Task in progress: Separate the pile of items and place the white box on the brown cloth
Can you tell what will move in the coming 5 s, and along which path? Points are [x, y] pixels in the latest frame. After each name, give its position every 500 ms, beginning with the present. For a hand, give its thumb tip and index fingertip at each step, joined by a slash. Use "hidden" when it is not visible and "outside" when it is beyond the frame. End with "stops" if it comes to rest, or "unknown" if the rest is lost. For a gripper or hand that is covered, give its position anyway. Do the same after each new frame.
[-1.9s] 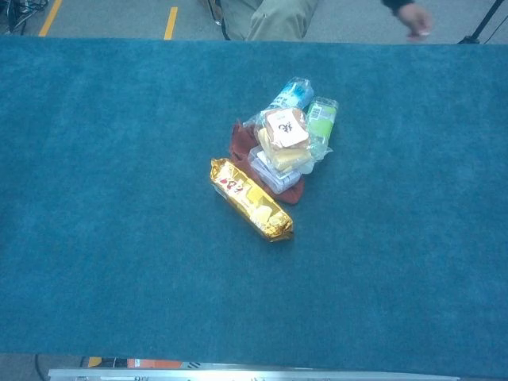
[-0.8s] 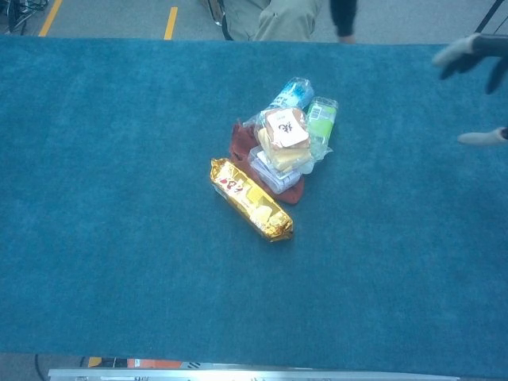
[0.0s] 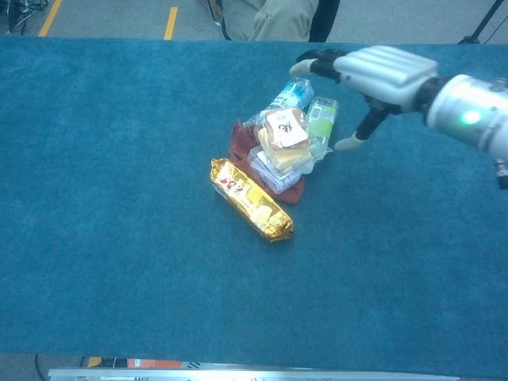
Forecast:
bread in clear bag: [286, 140] [286, 140] [288, 144] [283, 140] [258, 146] [221, 186] [206, 236] [210, 275] stops
right robot hand: [337, 147]/[291, 72] [305, 157]/[259, 98] [299, 161]/[268, 116] [290, 156]/[267, 117] [270, 162]/[242, 118] [239, 202]/[200, 155] [231, 232]/[178, 185] [267, 194]/[198, 115] [361, 135]/[315, 39] [402, 139]/[362, 43] [364, 174]/[306, 97]

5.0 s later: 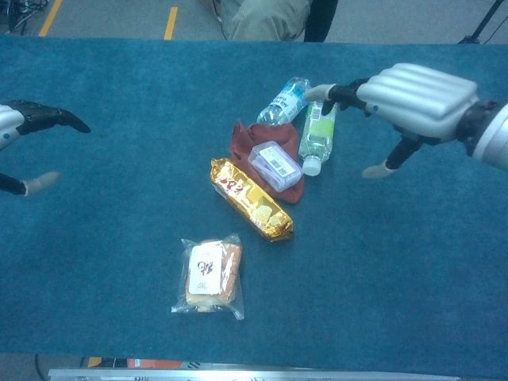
white translucent plastic box: [275, 166] [275, 166] [275, 166] [275, 166] [271, 166] [264, 152] [217, 121] [183, 167] [176, 187] stops
right robot hand: [364, 174]/[306, 97] [323, 180]/[265, 120] [297, 187]/[240, 138] [292, 188]/[237, 140] [286, 183]/[245, 147] [279, 171]/[240, 128] [229, 144]/[196, 90] [187, 156]/[136, 80] [229, 149]/[170, 75] [280, 189]/[204, 140] [294, 206]/[214, 171]

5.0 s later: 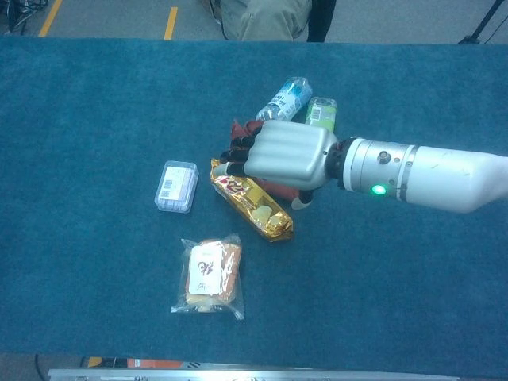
gold foil snack pack: [251, 199] [251, 199] [250, 200] [257, 204] [261, 207] [271, 238] [290, 268] stops
right robot hand: [294, 206]/[214, 171] [290, 203]/[212, 175] [286, 212]/[204, 194] [287, 215]/[223, 199] [291, 218]/[234, 199] [302, 243]/[241, 226] [321, 272]/[251, 254] [313, 259]/[224, 228] [296, 219]/[223, 176] [277, 193]/[217, 145] [270, 189]/[221, 148]

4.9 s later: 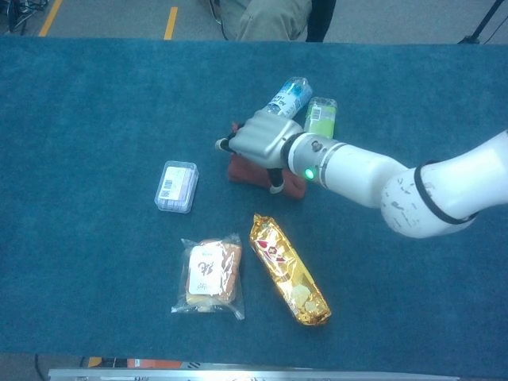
brown cloth: [266, 159] [264, 163] [235, 149] [210, 133] [206, 161] [206, 168] stops
right robot hand: [271, 190]/[217, 146] [265, 184]/[237, 156] [230, 151]/[212, 116] [183, 112]/[168, 70] [195, 125]/[149, 56] [273, 122]/[221, 43] [368, 119]/[319, 31] [442, 126]/[397, 24] [455, 132]/[413, 29] [458, 134]/[416, 34] [461, 134]/[422, 33]
left robot hand: outside outside outside outside outside outside outside [83, 189]/[122, 123] [142, 181]/[185, 124] [156, 182]/[197, 134] [160, 182]/[189, 146]

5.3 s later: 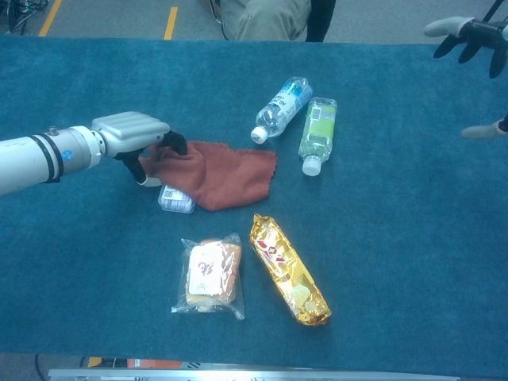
brown cloth: [210, 171] [202, 169] [153, 136] [132, 131] [137, 140] [141, 142] stops
right robot hand: [464, 133]/[425, 31] [461, 131]/[425, 29] [463, 132]/[428, 29] [461, 135]/[426, 32] [461, 138]/[426, 35] [460, 138]/[425, 36] [456, 140]/[421, 40] [462, 139]/[428, 39] [465, 140]/[431, 41] stops
left robot hand: [161, 182]/[184, 152] [155, 168]/[169, 145] [111, 122]/[121, 98] [95, 118]/[105, 94] [101, 130]/[119, 93] [104, 142]/[135, 87] [126, 190]/[172, 149] [148, 209]/[196, 176] [155, 214]/[200, 186] [157, 216]/[196, 191] [156, 212]/[192, 185]

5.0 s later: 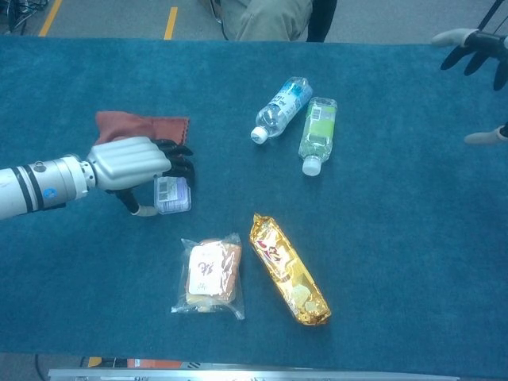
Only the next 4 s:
white translucent plastic box: [171, 187] [158, 176] [141, 141] [128, 119] [114, 124] stops
right robot hand: [466, 140]/[433, 40] [461, 138]/[428, 39] [456, 141]/[423, 40] [470, 139]/[439, 37] [475, 133]/[445, 32] [491, 119]/[473, 12] outside outside outside
left robot hand: [156, 211]/[192, 185] [144, 202]/[178, 173] [128, 166]/[161, 133] [125, 142]/[147, 111] [102, 144]/[131, 101] [54, 116]/[75, 60] [2, 98]/[0, 44] outside outside
human hand: outside outside outside outside outside outside [295, 36]/[300, 47] [269, 10]/[271, 29] [269, 10]/[274, 25]

